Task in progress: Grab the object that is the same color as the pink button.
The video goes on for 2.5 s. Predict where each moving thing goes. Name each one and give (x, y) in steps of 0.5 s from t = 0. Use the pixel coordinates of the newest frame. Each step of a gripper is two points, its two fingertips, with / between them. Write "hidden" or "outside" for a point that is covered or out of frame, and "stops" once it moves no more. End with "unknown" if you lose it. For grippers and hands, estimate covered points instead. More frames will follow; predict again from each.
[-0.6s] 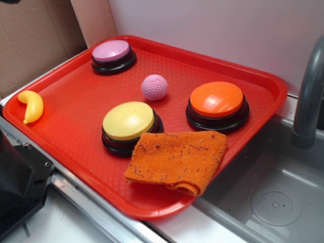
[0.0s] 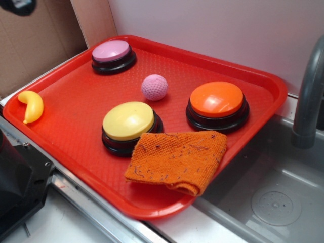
robot's right gripper: (5, 3)/(28, 12) (75, 17)/(96, 31) (123, 38)/(140, 57) (147, 63)/(160, 84) (148, 80)/(160, 100) (151, 89)/(161, 104)

